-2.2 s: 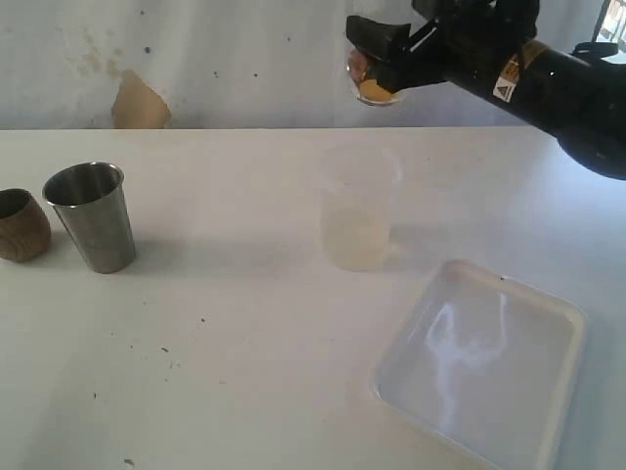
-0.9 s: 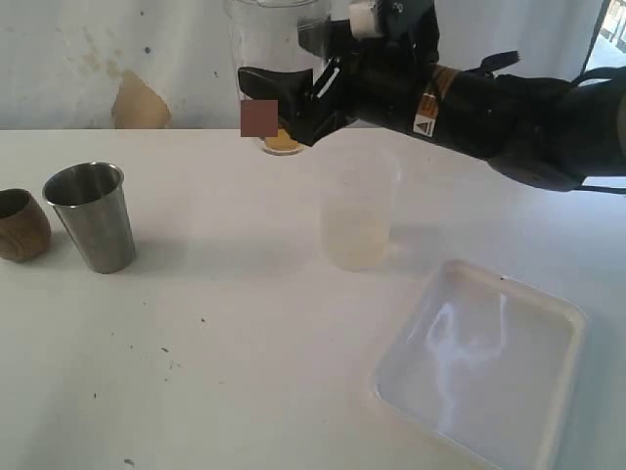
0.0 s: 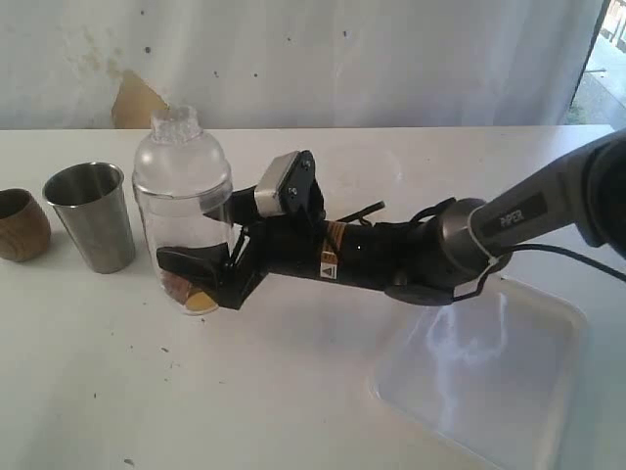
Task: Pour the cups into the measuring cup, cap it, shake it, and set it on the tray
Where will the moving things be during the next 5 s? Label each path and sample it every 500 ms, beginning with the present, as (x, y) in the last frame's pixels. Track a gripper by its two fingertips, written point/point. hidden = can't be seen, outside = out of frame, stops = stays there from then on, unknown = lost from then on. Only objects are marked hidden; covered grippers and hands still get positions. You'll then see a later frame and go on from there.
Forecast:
clear plastic shaker: (184, 214) (183, 244) (184, 249) (185, 254) (186, 258) (186, 258) (186, 258) (186, 258) (183, 258) (176, 260) (165, 262)
robot's right gripper: (156, 255)/(196, 208) (160, 288)/(196, 236) (162, 299)/(197, 246) (153, 288)/(196, 229) (140, 252)/(186, 189) (125, 156)/(182, 100) outside outside (192, 309)/(252, 243) (157, 285)/(220, 233) (145, 317)/(195, 247)

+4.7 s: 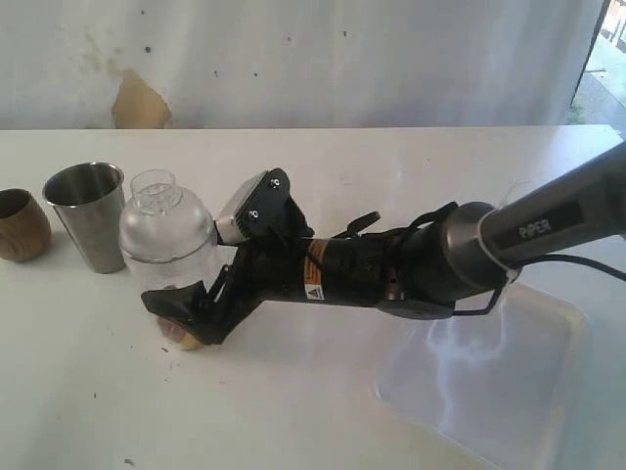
clear plastic shaker: (172, 260) (159, 262) (151, 247) (226, 222) (378, 229) (455, 274) (442, 284) (423, 282) (477, 278) (472, 268) (462, 271)
robot's right gripper: (145, 301)/(200, 237) (129, 314)/(181, 243) (129, 306)/(177, 253) (143, 234)/(201, 178) (358, 297)/(418, 242) (403, 315)/(471, 278) (402, 321)/(468, 290) (374, 310)/(435, 266) (407, 336)/(473, 292) (419, 308)/(489, 273) (412, 311)/(481, 280)

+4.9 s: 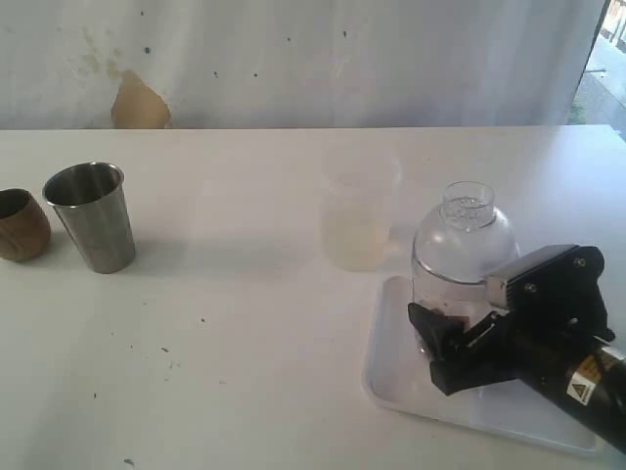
clear plastic shaker: (462, 273) (462, 264) (465, 267) (469, 284) stops
robot's right gripper: (414, 311)/(482, 280) (411, 302)/(480, 272) (414, 279)/(484, 257) (410, 279)/(489, 253) (418, 249)/(503, 222) (446, 178)/(541, 154) (527, 62)/outside outside outside outside outside

